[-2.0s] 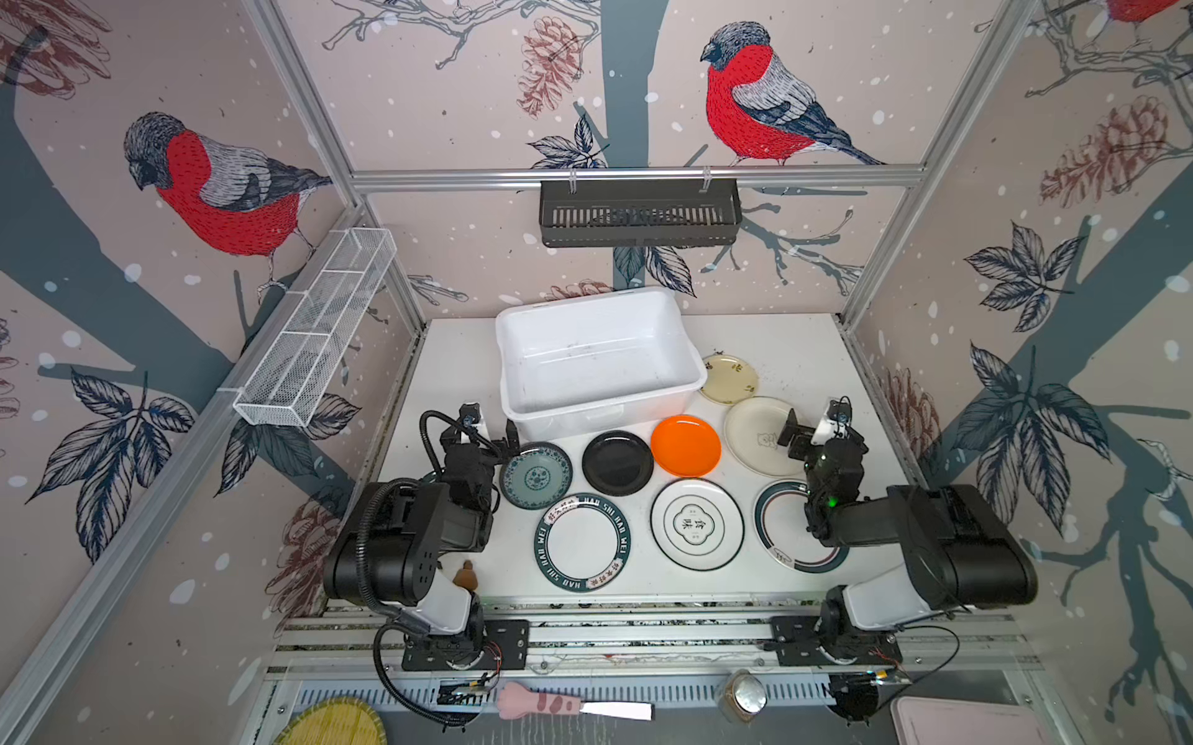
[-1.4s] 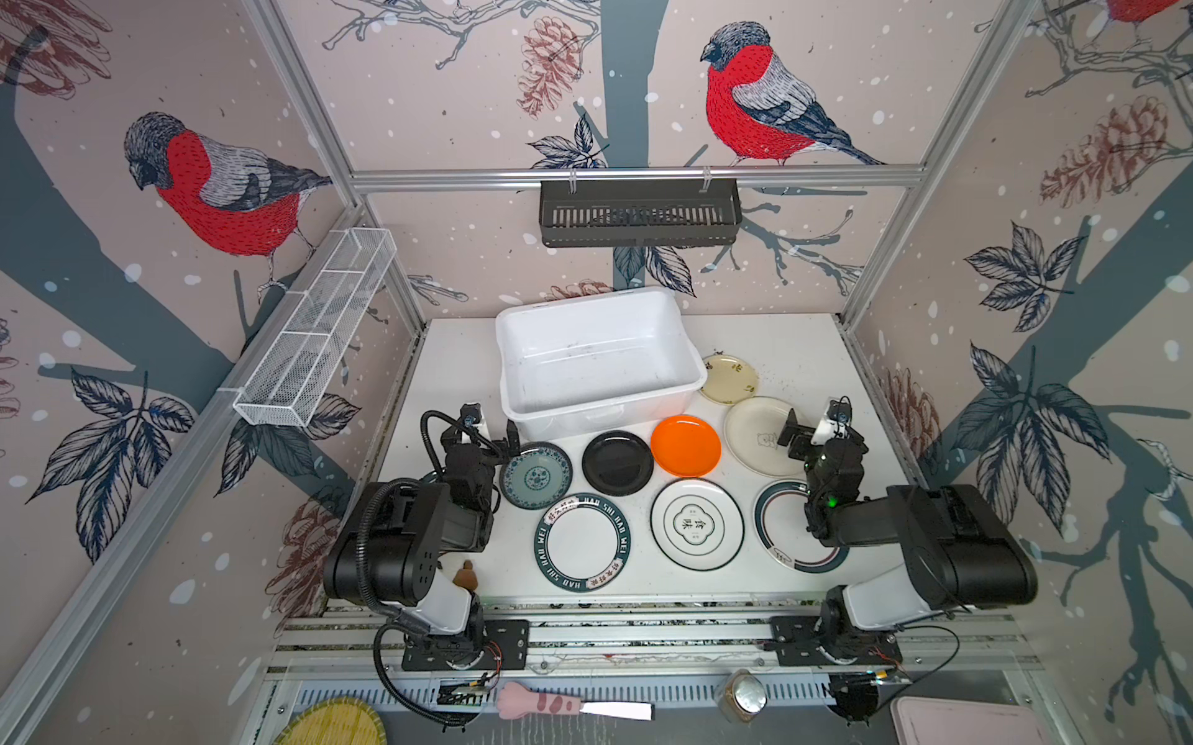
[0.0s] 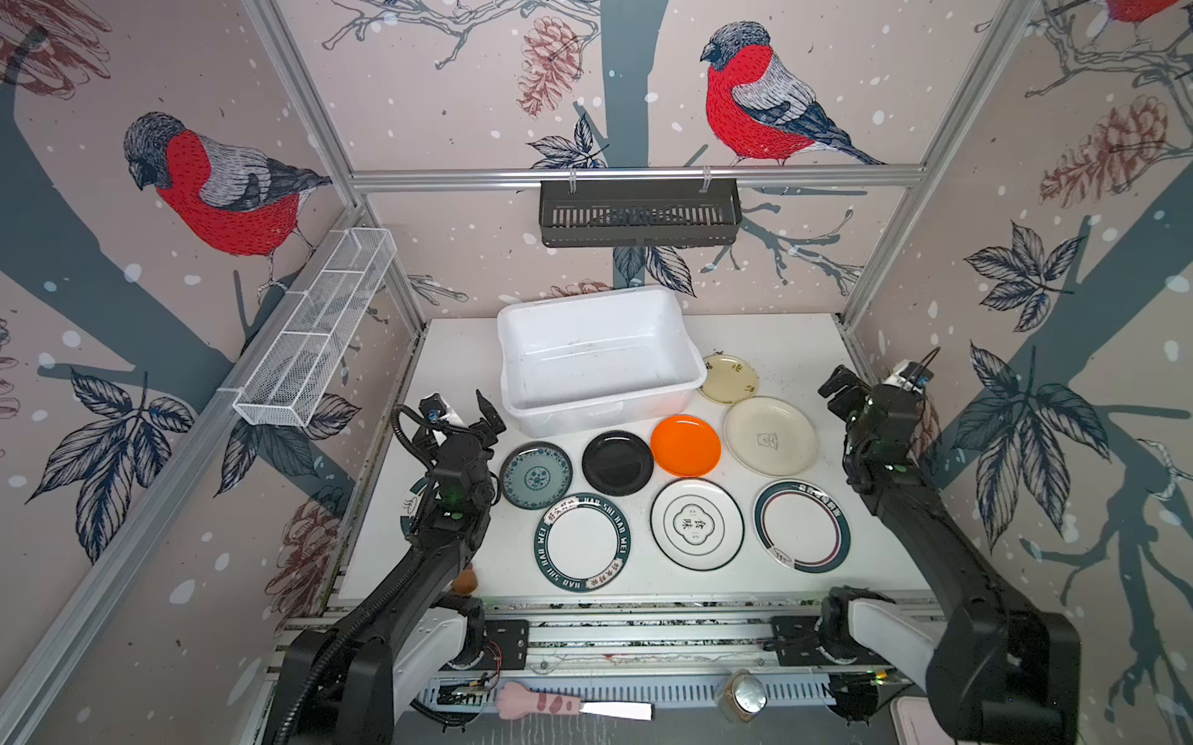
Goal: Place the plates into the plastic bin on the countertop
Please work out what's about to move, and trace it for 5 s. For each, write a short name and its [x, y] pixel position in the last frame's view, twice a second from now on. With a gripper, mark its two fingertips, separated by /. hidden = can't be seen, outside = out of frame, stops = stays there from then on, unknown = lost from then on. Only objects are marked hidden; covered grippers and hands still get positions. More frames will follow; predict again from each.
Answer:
large cream plate: [770, 436] [770, 436] [770, 436] [770, 436] [767, 434] [771, 424] [782, 404] [769, 381] [749, 390] stops
robot's left gripper: [430, 415]/[477, 393] [477, 400]/[526, 386] [498, 397]/[546, 390] [507, 401]/[554, 397] [513, 405]/[560, 401] [518, 404]/[565, 402] [541, 401]/[587, 403] [637, 389]/[675, 402] [687, 383]/[712, 396] [701, 379]/[708, 381] [701, 372]/[703, 373]
robot's right gripper: [838, 368]/[879, 398] [773, 378]/[809, 399] [782, 428]/[824, 448] [791, 451]/[815, 464] [801, 451]/[808, 455] [803, 445]/[805, 447] [823, 425]/[826, 427] [816, 395]/[819, 396] [796, 400]/[798, 401] stops

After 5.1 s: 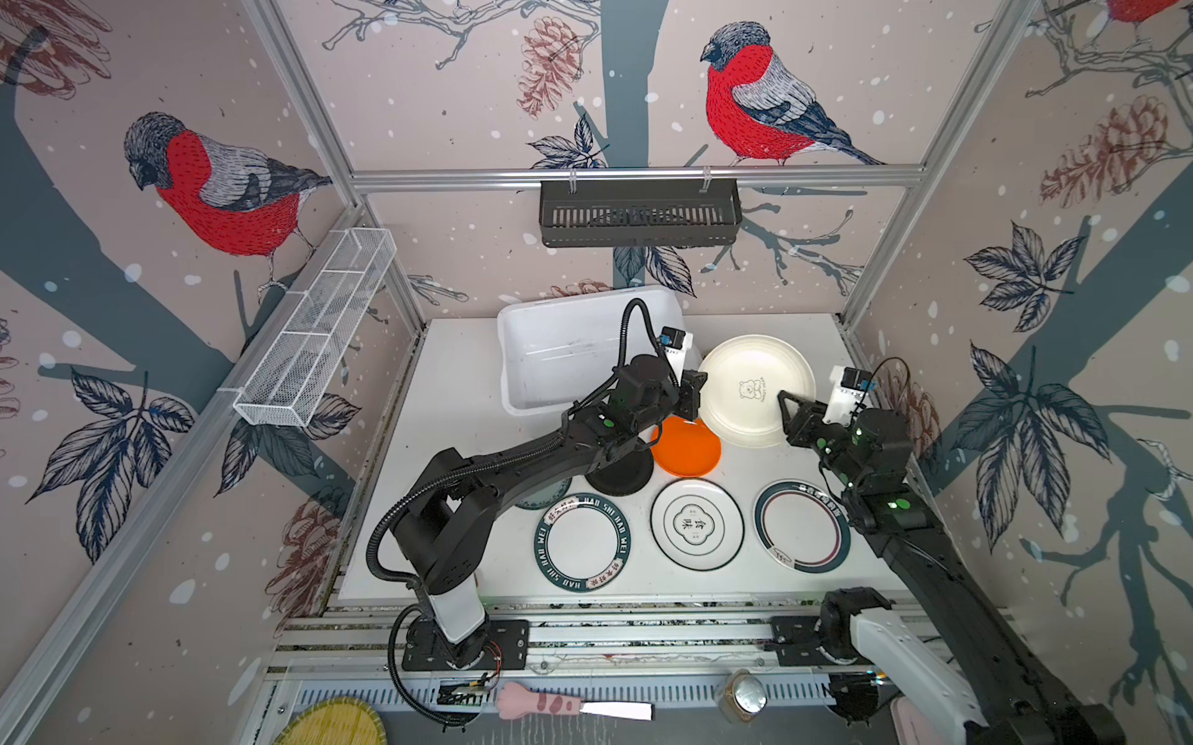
large cream plate: [757, 391] [679, 354] [592, 332] [564, 348] [562, 360] [562, 367] stops
robot's left gripper: [704, 375]/[707, 376] [642, 342]/[644, 342] [537, 333]/[539, 332] [525, 356]/[527, 356] [528, 362]/[530, 362] [527, 355]/[536, 354] [515, 343]/[555, 340] [523, 337]/[569, 334] [531, 353]/[578, 351] [526, 369]/[572, 367] [519, 375]/[566, 372]
robot's right gripper: [780, 393]/[796, 396] [772, 381]/[813, 387] [774, 383]/[817, 392] [788, 384]/[834, 399] [807, 386]/[855, 407] [822, 391]/[868, 417] [801, 399]/[844, 423] [773, 405]/[800, 431] [757, 387]/[774, 406] [740, 371]/[757, 387] [737, 379]/[747, 389]

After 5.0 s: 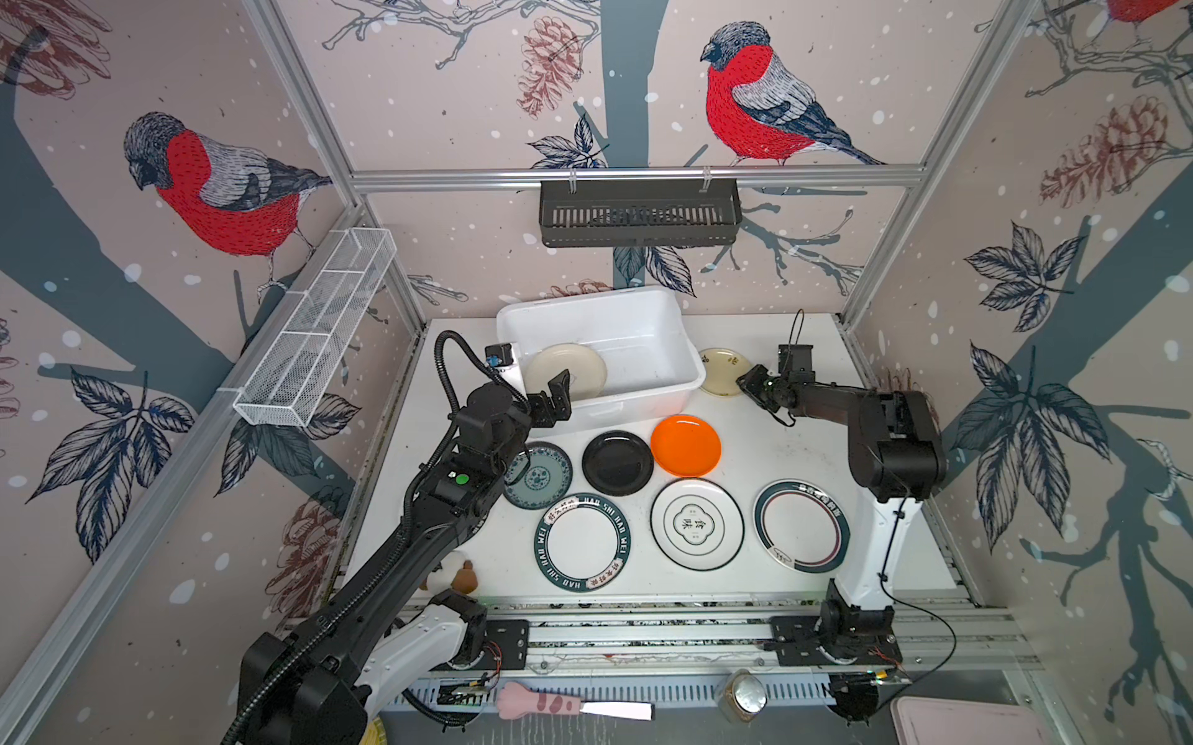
small yellow patterned plate: [725, 372] [724, 371] [723, 369] [738, 370] [759, 365] [753, 365] [725, 374] [723, 380] [725, 382] [725, 383] [701, 373]
robot's left gripper: [519, 374]/[566, 372] [520, 374]/[567, 372] [518, 373]/[565, 371] [521, 375]/[568, 373] [544, 369]/[588, 369] [593, 366]/[630, 370] [651, 365]/[682, 371] [681, 372]/[691, 373] [687, 375]/[693, 376] [691, 374]/[693, 375] [677, 368]/[679, 369]
robot's right gripper: [737, 380]/[747, 389] [739, 377]/[747, 384] [746, 379]/[749, 381] [762, 383]/[764, 385] [794, 374]/[796, 376] [782, 373]/[785, 374] [760, 376]/[763, 377] [761, 381]/[764, 381] [759, 383]/[762, 384] [752, 382]/[772, 384] [750, 378]/[792, 383]

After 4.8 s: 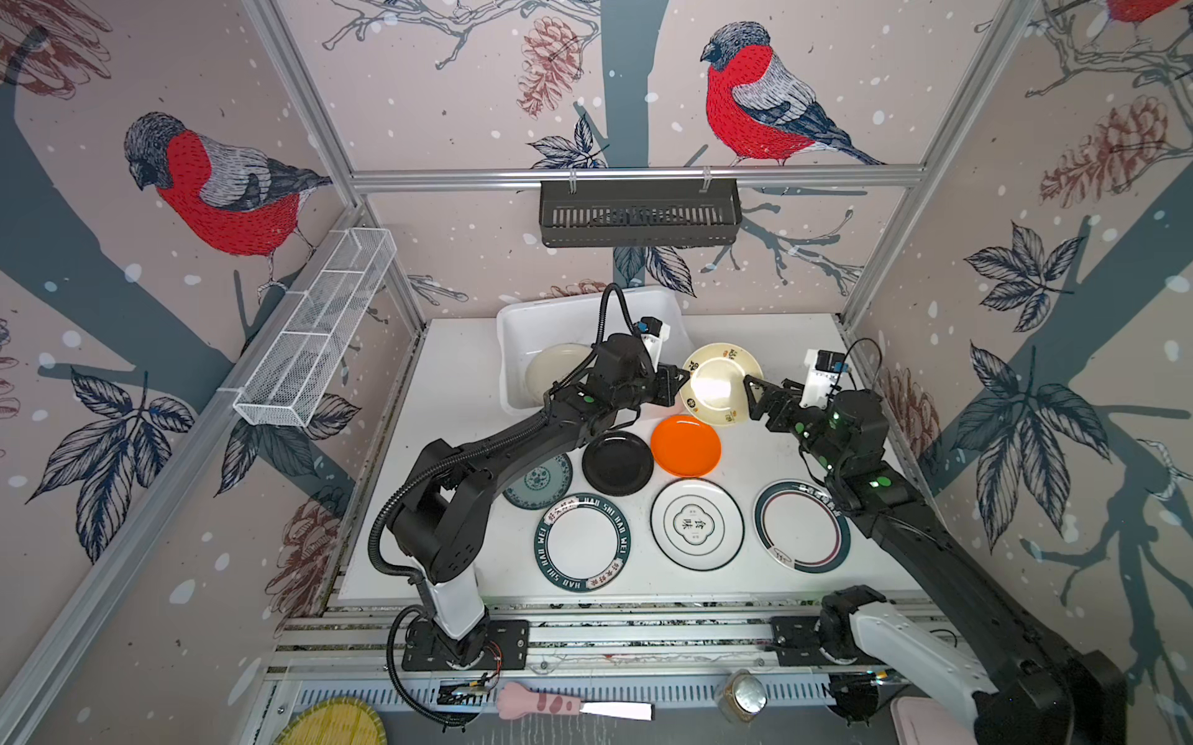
small yellow patterned plate: [721, 384] [671, 358] [590, 345] [572, 356] [565, 372] stops
robot's left gripper: [687, 374]/[689, 374] [637, 351]/[639, 351] [554, 343]/[556, 343] [545, 355]/[547, 354] [535, 373]/[537, 372] [541, 373]/[543, 372] [522, 380]/[547, 376] [518, 354]/[560, 348] [544, 361]/[587, 359] [554, 378]/[595, 379] [556, 386]/[596, 386]
robot's right gripper: [746, 378]/[783, 383] [761, 380]/[805, 387] [762, 374]/[807, 382] [771, 351]/[816, 362] [787, 353]/[830, 370] [793, 354]/[834, 375] [786, 358]/[825, 378] [778, 368]/[815, 388] [774, 416]/[815, 438] [765, 466]/[803, 495] [812, 471]/[854, 507]

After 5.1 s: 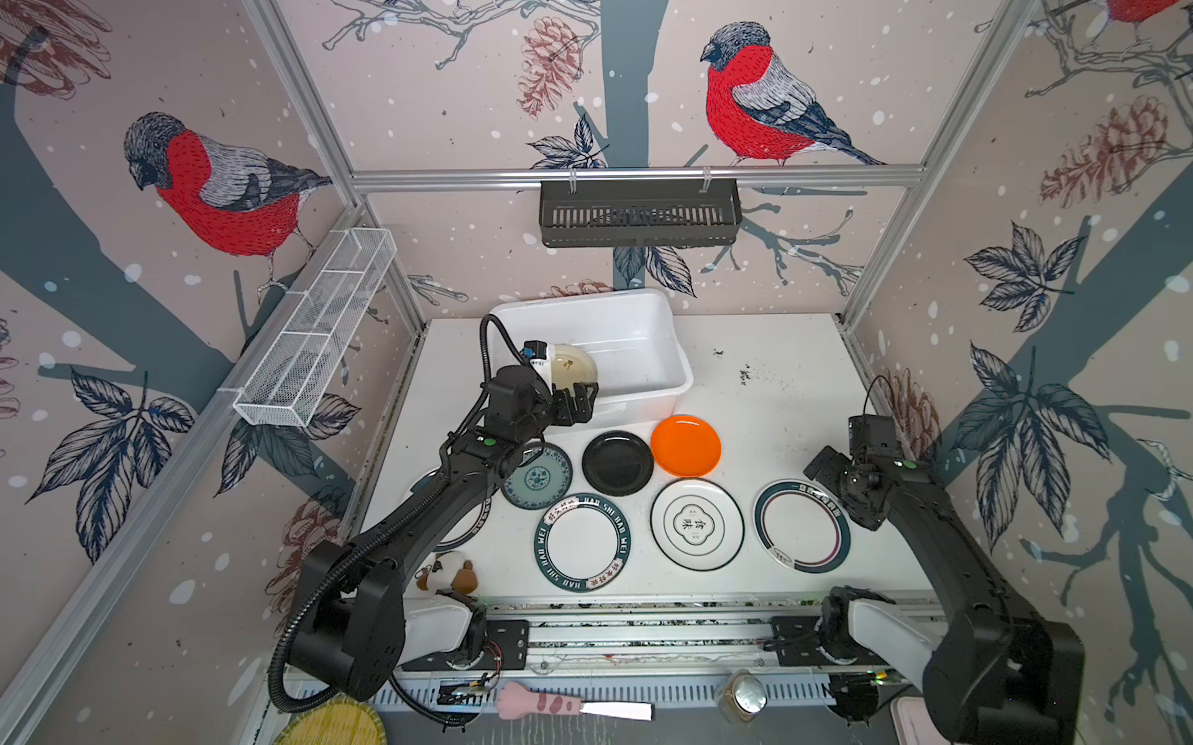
white plate with green and red rim: [802, 525] [802, 525] [802, 525] [802, 525] [802, 525] [802, 525] [801, 525] [798, 523] [792, 516] [779, 492] [774, 486]
robot's right gripper: [815, 472]/[858, 508] [808, 488]/[849, 526] [796, 492]/[834, 532] [784, 481]/[815, 522] [811, 477]/[850, 517] [816, 507]/[860, 545] [812, 515]/[855, 553] [802, 514]/[841, 555] [812, 524]/[834, 550] [807, 501]/[820, 521] [799, 505]/[808, 519]

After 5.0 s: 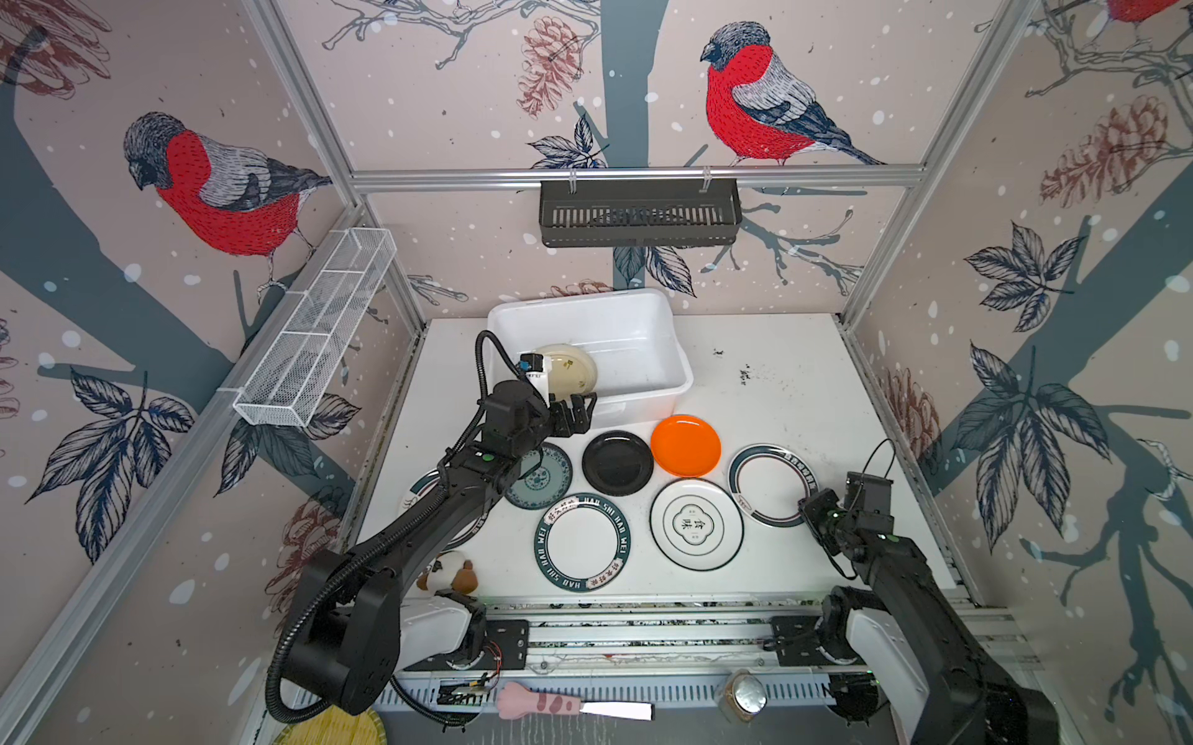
white plate with green and red rim: [774, 486] [764, 477] [773, 471] [780, 445] [776, 401] [742, 382] [719, 369] [712, 365] [708, 369] [693, 361] [638, 335]
robot's left gripper: [556, 396]/[595, 396] [556, 398]/[594, 397] [559, 394]/[597, 395] [566, 387]/[604, 388] [587, 379]/[621, 379] [636, 374]/[661, 376] [658, 368]/[675, 369] [673, 368]/[678, 368] [673, 367]/[674, 367] [669, 366]/[671, 365] [581, 342]/[583, 341]
robot's right gripper: [799, 505]/[808, 519] [795, 508]/[797, 511] [805, 502]/[807, 505] [817, 472]/[819, 474] [815, 421]/[817, 423] [784, 402]/[785, 404] [759, 384]/[761, 385] [752, 381]/[752, 383] [740, 374]/[755, 389] [741, 373]/[760, 390] [756, 368]/[780, 384]

